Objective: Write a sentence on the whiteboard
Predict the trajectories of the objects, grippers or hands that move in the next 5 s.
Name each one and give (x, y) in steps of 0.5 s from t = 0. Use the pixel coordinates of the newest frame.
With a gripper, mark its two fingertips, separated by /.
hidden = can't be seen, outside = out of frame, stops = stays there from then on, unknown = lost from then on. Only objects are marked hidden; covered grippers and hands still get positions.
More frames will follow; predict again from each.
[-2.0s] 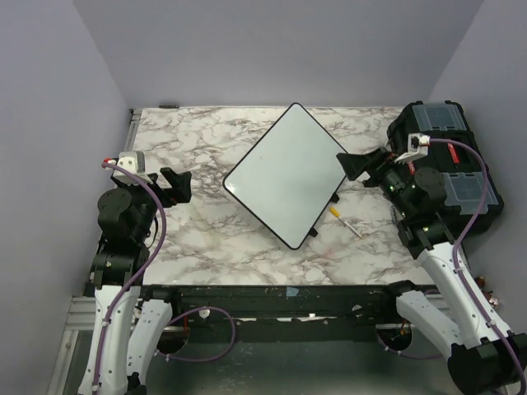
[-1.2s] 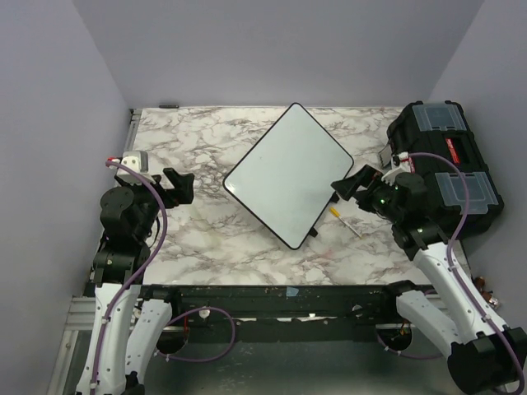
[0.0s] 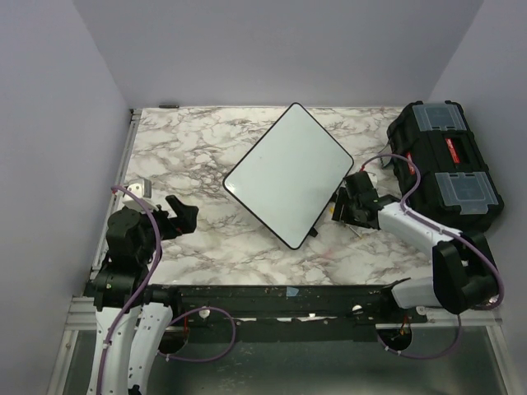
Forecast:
white marker pen: (347, 224) (347, 224) (345, 222) (343, 216) (340, 202) (321, 202) (288, 219) (272, 240) (270, 240) (268, 241) (266, 242)
yellow marker cap: (333, 211) (334, 211) hidden hidden (338, 174) (316, 181) (276, 200) (257, 224) (254, 225) (251, 226) (249, 231)
robot's left gripper: (167, 211)/(196, 207) (166, 211)/(195, 206) (167, 211)/(195, 206) (167, 211)/(196, 206) (174, 208)/(202, 207) (195, 208)/(217, 214) (213, 213)/(229, 221) (227, 226)/(239, 235) (235, 222)/(245, 231) (247, 224)/(253, 229) (255, 228)/(255, 228)
robot's right gripper: (336, 216)/(355, 221) (341, 220)/(350, 223) (344, 220)/(348, 221) (346, 219)/(346, 219) (349, 196)/(350, 196) (318, 195)/(318, 195) (282, 219)/(282, 218) (269, 237)/(269, 237) (267, 238)/(267, 238) (263, 240)/(263, 239) (262, 242)/(262, 242)

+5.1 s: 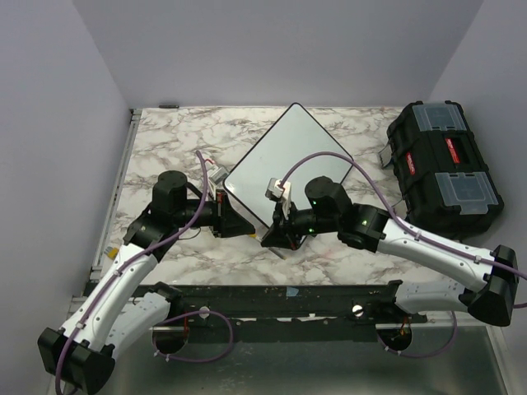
white marker pen: (265, 243) (266, 234) (265, 217) (266, 210) (268, 207) (269, 207) (269, 207) (269, 207) (269, 210) (269, 214) (270, 215)
yellow marker cap: (249, 232) (247, 226) (243, 213) (242, 206) (244, 203) (245, 203) (245, 202) (245, 203) (244, 206) (236, 202) (214, 199)
robot's left gripper: (254, 228)/(255, 228) (249, 219)/(250, 220) (245, 205)/(246, 206) (244, 198)/(244, 199) (246, 194)/(246, 196) (247, 196)/(247, 197) (248, 194)/(248, 196) (248, 194)/(248, 196) (247, 197)/(247, 198) (233, 191)/(233, 192) (210, 186)/(212, 186)
robot's right gripper: (262, 241)/(262, 241) (264, 220)/(283, 200) (270, 210)/(281, 197) (271, 214)/(272, 204) (265, 217)/(265, 209) (263, 214)/(263, 207) (263, 212)/(263, 207) (262, 208)/(262, 207) (263, 212)/(263, 210) (268, 214)/(268, 213) (274, 216)/(274, 214)

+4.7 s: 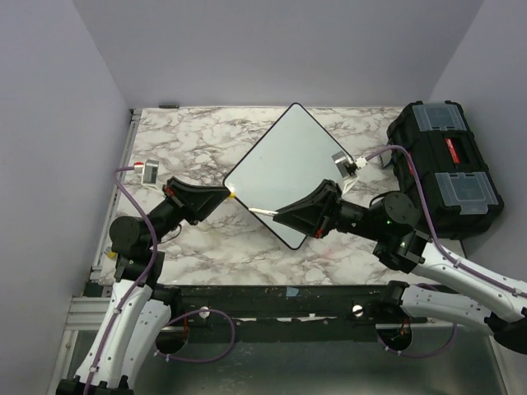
white marker pen: (271, 213) (269, 217) (273, 217) (277, 217) (279, 216) (279, 216) (281, 215) (287, 212) (304, 208) (328, 188) (351, 160)
yellow marker cap: (227, 194) (202, 204) (208, 210) (215, 216) (231, 222) (243, 231) (247, 241) (249, 248) stops
robot's left gripper: (227, 187)/(227, 188) (199, 200)/(200, 199) (184, 220)/(185, 218) (203, 214)/(205, 213) (236, 220)/(238, 219) (246, 228)/(249, 227) (238, 226)/(250, 222) (218, 202)/(235, 202) (212, 166)/(234, 170) (255, 182)/(269, 187) (308, 206)/(315, 211)
robot's right gripper: (274, 214)/(274, 213) (270, 218)/(271, 217) (275, 216)/(276, 215) (276, 216)/(278, 215) (278, 215)/(279, 214) (277, 216)/(279, 215) (278, 215)/(279, 215) (285, 212)/(286, 211) (301, 209)/(303, 208) (342, 173)/(344, 173) (349, 158)/(351, 158)

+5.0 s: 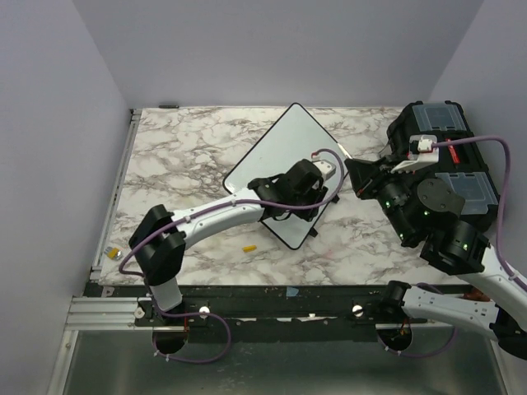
white marker pen: (351, 160) (352, 158) (354, 156) (349, 157) (342, 158) (341, 159) (336, 164) (332, 172) (326, 179) (305, 186) (285, 182)
robot's left gripper: (308, 206)/(316, 211) (324, 222)/(329, 226) (319, 227)/(323, 231) (304, 237)/(307, 240) (294, 244)/(297, 247) (281, 219)/(300, 239) (246, 176)/(268, 188) (235, 138)/(258, 140) (240, 120)/(260, 122) (248, 136)/(261, 137) (256, 143)/(263, 143)
robot's right gripper: (349, 158)/(351, 158) (353, 156)/(355, 156) (351, 155)/(353, 155) (347, 155)/(349, 155) (338, 157)/(340, 157) (338, 158)/(341, 158) (333, 163)/(335, 163) (329, 172)/(331, 171) (329, 177)/(331, 177) (301, 187)/(303, 186) (280, 181)/(282, 180)

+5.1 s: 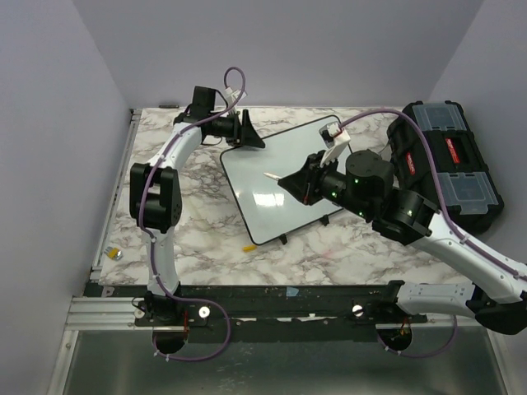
white marker pen: (282, 180) (282, 180) (287, 185) (274, 184) (267, 183) (263, 180) (261, 177) (262, 181) (266, 187) (268, 183) (267, 179)
robot's right gripper: (280, 181)/(281, 180) (279, 181)/(281, 180) (284, 185)/(286, 185) (270, 185)/(272, 184) (261, 184)/(263, 183) (257, 179)/(259, 179) (253, 176)/(255, 176) (254, 178)/(256, 178) (261, 191)/(263, 190) (262, 181)/(264, 181) (259, 179)/(261, 179)

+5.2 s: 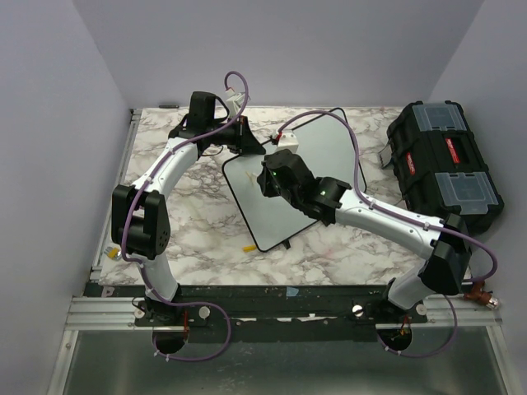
white marker pen: (266, 179) (266, 179) (264, 182) (264, 186) (271, 188) (273, 184) (272, 180) (274, 177) (272, 176) (275, 185) (281, 184)
robot's right gripper: (259, 179)/(261, 178) (260, 178)/(262, 178) (257, 183)/(259, 183) (259, 185)/(261, 184) (265, 187)/(267, 187) (266, 183)/(268, 183) (266, 179)/(268, 179) (270, 176)/(272, 176) (265, 174)/(267, 174) (270, 185)/(272, 185) (276, 183)/(278, 183)

